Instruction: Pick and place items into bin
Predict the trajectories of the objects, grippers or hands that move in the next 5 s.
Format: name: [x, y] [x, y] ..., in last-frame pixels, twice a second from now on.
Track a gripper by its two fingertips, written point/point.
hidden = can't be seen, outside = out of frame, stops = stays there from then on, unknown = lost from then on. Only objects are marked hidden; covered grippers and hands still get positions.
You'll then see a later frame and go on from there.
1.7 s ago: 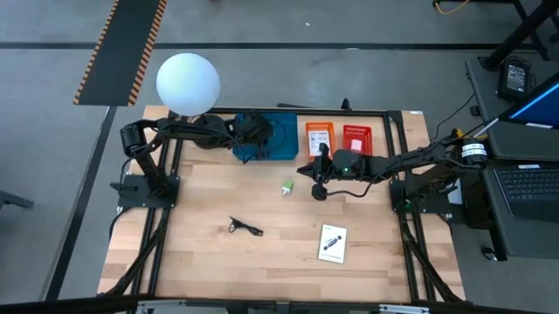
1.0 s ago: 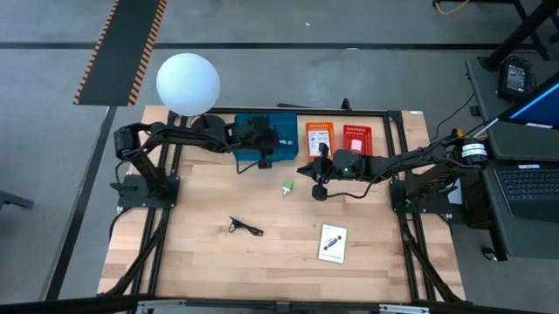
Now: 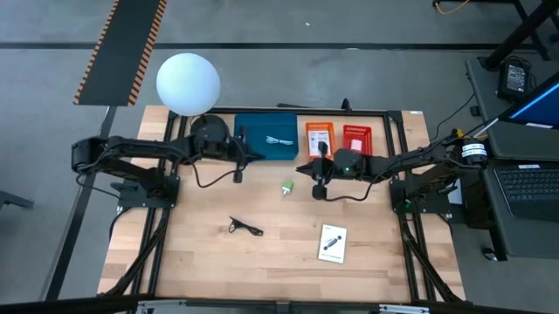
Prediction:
robot's left gripper: [267, 159]/[267, 159] [269, 175]/[269, 175] [267, 181]/[267, 181] [266, 191]/[266, 191] [266, 193]/[266, 193] [262, 207]/[262, 207] [262, 208]/[262, 208] [258, 212]/[258, 212] [253, 222]/[253, 222] [251, 218]/[251, 221] [245, 217]/[244, 227]
robot's right gripper: [297, 169]/[297, 169] [292, 169]/[292, 169] [291, 172]/[291, 172] [291, 193]/[291, 193] [302, 206]/[302, 206] [315, 215]/[315, 215] [325, 223]/[325, 223] [325, 222]/[325, 222] [317, 205]/[317, 204] [308, 207]/[308, 206] [307, 207]/[308, 203]

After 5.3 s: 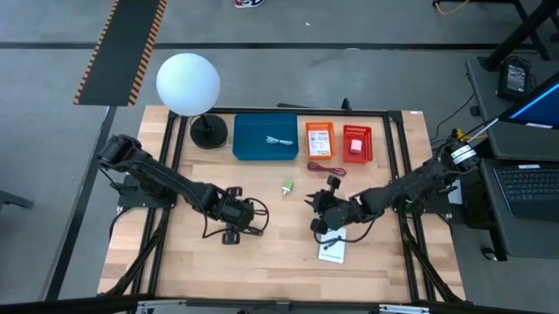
black bundled cable: [245, 227] [245, 226] [245, 226] [247, 220] [252, 206] [256, 191] [258, 170] [259, 143] [267, 136] [275, 134] [276, 138]
robot's left gripper: [244, 215]/[244, 225] [241, 221]/[241, 230] [240, 227]/[240, 228] [240, 221]/[240, 222] [254, 210]/[254, 211] [264, 195]/[264, 196] [267, 177]/[267, 178] [263, 144]/[263, 145] [271, 138]/[271, 139] stops
robot's right gripper: [306, 200]/[307, 197] [305, 199]/[306, 196] [305, 199]/[306, 196] [305, 199]/[306, 196] [305, 199]/[306, 196] [301, 202]/[302, 198] [298, 185]/[299, 182] [300, 168]/[302, 165] [303, 161]/[304, 158] [307, 152]/[308, 149] [309, 152]/[311, 149]

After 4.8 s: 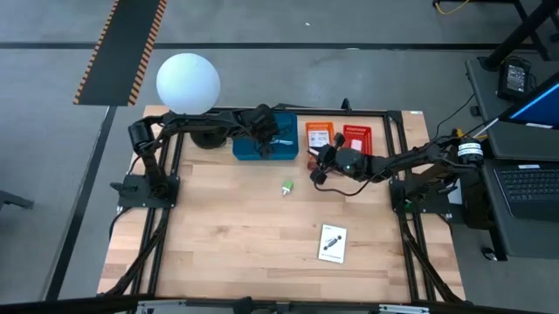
robot's left gripper: [271, 137]/[272, 138] [270, 133]/[272, 138] [283, 136]/[283, 139] [300, 149]/[300, 149] [304, 164]/[304, 165] [300, 183]/[300, 183] [298, 205]/[298, 205] [305, 219]/[305, 219] [304, 231]/[304, 231] stops
robot's right gripper: [308, 151]/[310, 148] [309, 152]/[311, 149] [311, 155]/[312, 152] [318, 162]/[320, 159] [329, 168]/[330, 167] [333, 184]/[333, 184] [335, 204]/[335, 204] [346, 233]/[346, 233] stops

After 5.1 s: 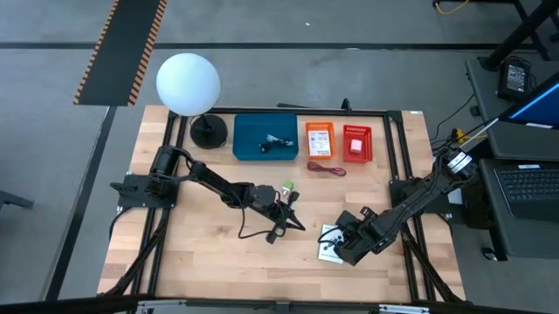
white product box: [333, 243] [333, 243] [331, 242] [326, 240] [318, 238] [314, 238] stops
robot's left gripper: [305, 230]/[305, 230] [305, 230]/[305, 230] [305, 227]/[304, 229] [302, 226]/[299, 232] [299, 233]/[295, 238] [296, 240]/[291, 244] [295, 242]/[290, 246] [298, 242]/[292, 245] [300, 242]/[294, 245] [303, 241]/[298, 244] [301, 242]/[300, 243]
robot's right gripper: [346, 233]/[346, 233] [345, 232]/[345, 232] [344, 232]/[344, 232] [341, 231]/[341, 231] [336, 230]/[336, 230] [332, 230]/[332, 230] [330, 229]/[330, 229] stops

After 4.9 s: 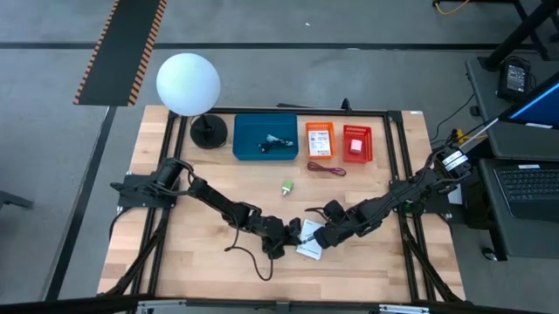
white product box: [312, 239] [314, 222] [314, 207] [314, 194] [314, 187] [315, 184] [316, 184] [317, 185] [317, 187] stops
robot's left gripper: [301, 243]/[300, 243] [303, 230]/[303, 230] [307, 219]/[307, 219] [305, 202]/[305, 202] [306, 195]/[306, 195] [307, 192]/[306, 192] [307, 195]/[307, 195] stops
robot's right gripper: [328, 229]/[328, 229] [330, 221]/[330, 221] [324, 217]/[324, 217] [325, 216]/[325, 215] [321, 215]/[322, 210] [318, 216]/[321, 206] [315, 207]/[318, 197] [319, 205]/[321, 196] [319, 203]/[322, 194] [318, 204]/[319, 197] [319, 200]/[319, 199]

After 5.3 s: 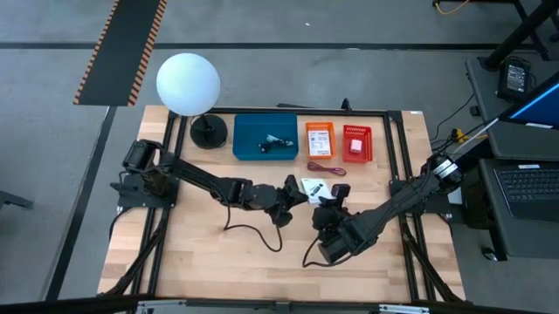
white product box: [318, 191] [323, 187] [325, 175] [324, 159] [321, 151] [323, 148] [323, 145] stops
robot's left gripper: [308, 198]/[307, 199] [294, 188]/[293, 189] [273, 188]/[273, 188] [262, 184]/[262, 184] [256, 184]/[256, 184] [256, 183]/[256, 183] [257, 178]/[257, 178] stops
robot's right gripper: [321, 199]/[321, 199] [327, 195]/[327, 195] [327, 185]/[327, 185] [328, 167]/[328, 167] [324, 158]/[324, 158] [325, 149]/[325, 149] [325, 145]/[325, 144] [324, 142]/[324, 141] stops

